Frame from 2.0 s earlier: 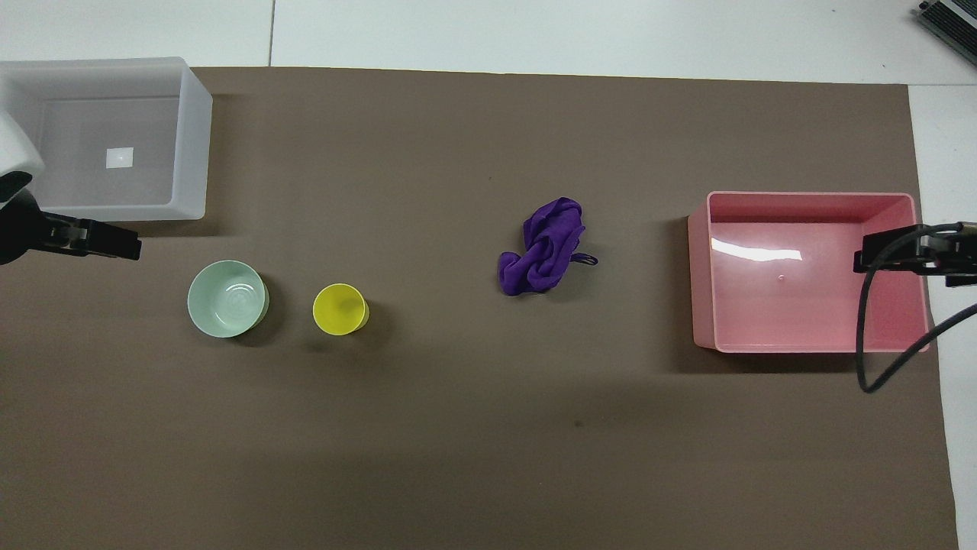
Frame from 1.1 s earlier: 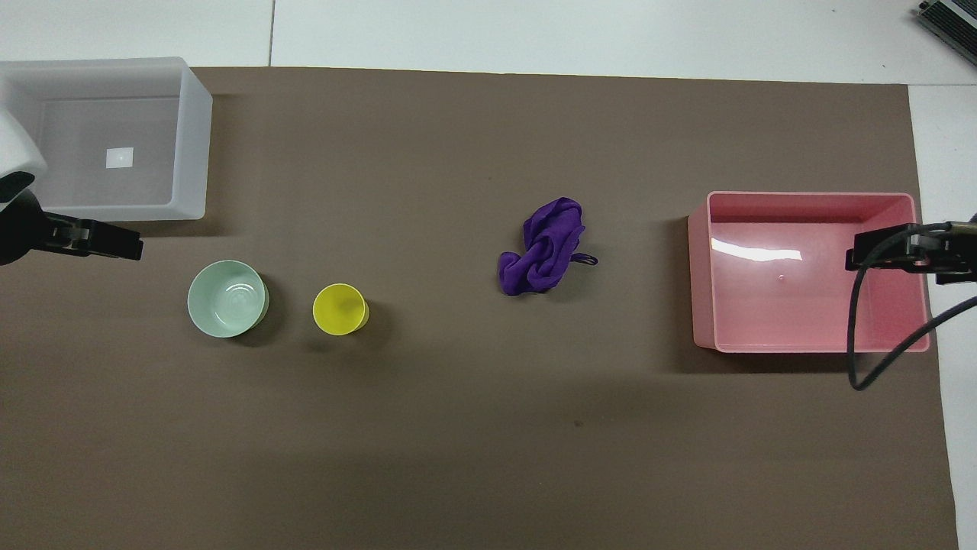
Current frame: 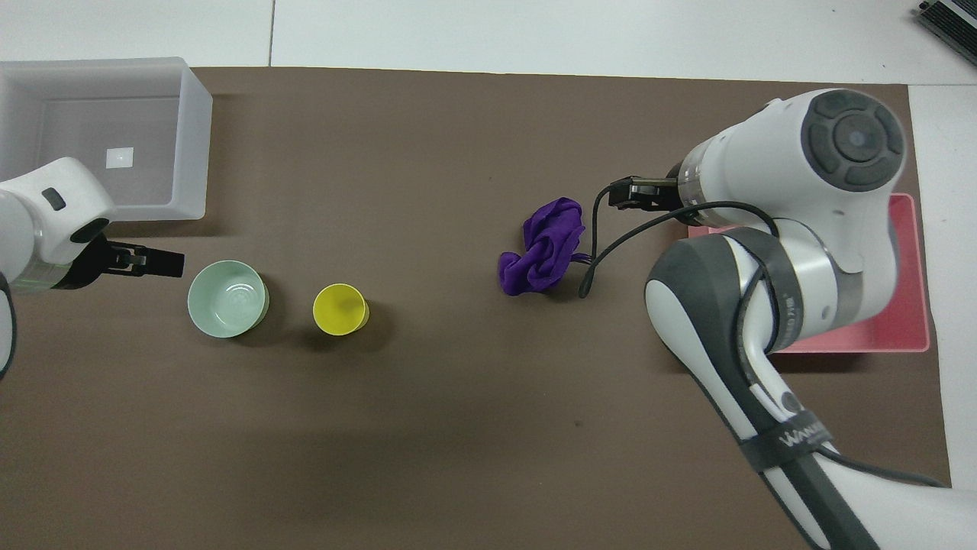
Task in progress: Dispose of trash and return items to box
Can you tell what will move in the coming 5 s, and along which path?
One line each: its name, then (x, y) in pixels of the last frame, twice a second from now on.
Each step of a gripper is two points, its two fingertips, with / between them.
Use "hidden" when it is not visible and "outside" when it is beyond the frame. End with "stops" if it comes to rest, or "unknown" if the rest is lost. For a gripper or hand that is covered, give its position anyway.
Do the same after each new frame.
pale green bowl: (227, 298) (227, 298) (227, 298) (231, 292) (231, 267) (198, 229) (145, 186) (104, 137) (89, 106) (103, 114) (120, 134)
purple cloth: (545, 249) (545, 249) (545, 249) (548, 245) (618, 228) (769, 223) (818, 262) (779, 271) stops
robot's left gripper: (174, 264)/(104, 257) (201, 284)/(141, 281) (225, 284)/(170, 284) (208, 278)/(199, 278) (198, 264)/(196, 264) (160, 225)/(158, 225) (101, 187)/(99, 188) (44, 132)/(41, 132) (46, 107)/(44, 108) (63, 117)/(61, 117) (87, 140)/(80, 142)
robot's right gripper: (683, 205)/(619, 200) (589, 229)/(536, 231) (569, 246)/(532, 245) (542, 238)/(536, 237) (633, 227)/(625, 224) (790, 220)/(782, 218) (830, 260)/(823, 259) (833, 260)/(792, 254) (830, 250)/(766, 238) (928, 259)/(848, 242) (953, 266)/(869, 250)

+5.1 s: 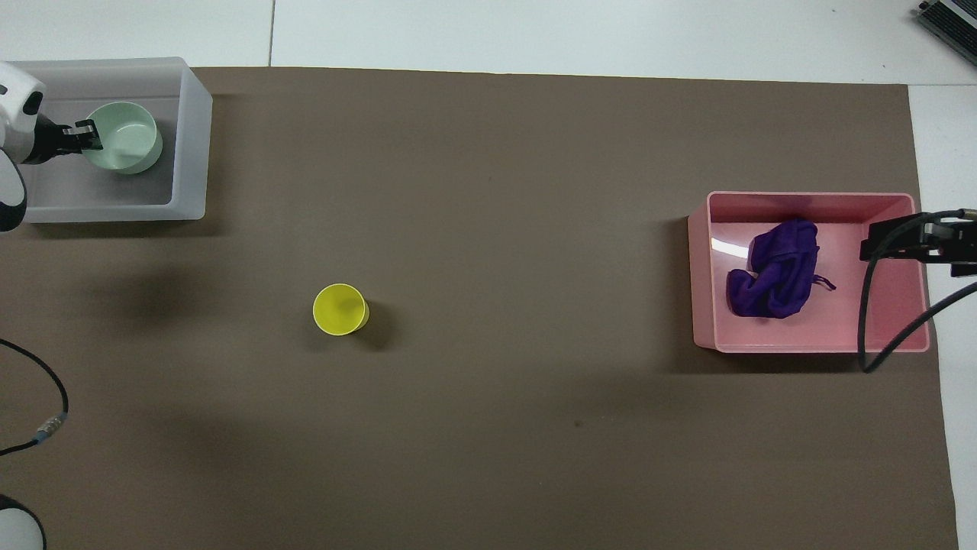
yellow cup: (340, 309) (340, 309) (340, 309) (340, 305) (340, 297) (344, 297) (267, 228) (154, 146) (76, 115) (87, 119) (116, 136)
robot's left gripper: (90, 139)/(78, 142) (93, 118)/(33, 130) (182, 182)/(118, 183) (306, 251)/(247, 247) (330, 288)/(284, 285) (329, 297)/(327, 297) (259, 239)/(257, 239) (119, 144)/(116, 144) (47, 113)/(45, 114) (66, 121)/(64, 121) (92, 138)/(87, 139)
robot's right gripper: (953, 266)/(868, 251) (948, 276)/(864, 262) (953, 280)/(868, 267) (955, 281)/(869, 267) (955, 283)/(870, 269) stops

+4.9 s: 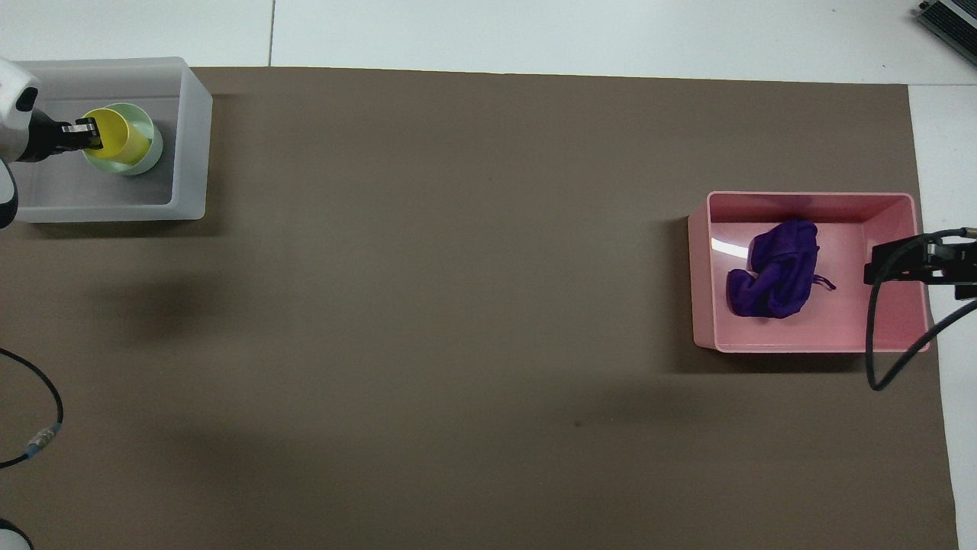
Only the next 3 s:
robot's left gripper: (91, 137)/(87, 138) (107, 117)/(63, 125) (137, 138)/(68, 136) (128, 211)/(50, 201) (93, 221)/(7, 211) (90, 242)/(4, 234) (82, 244)/outside

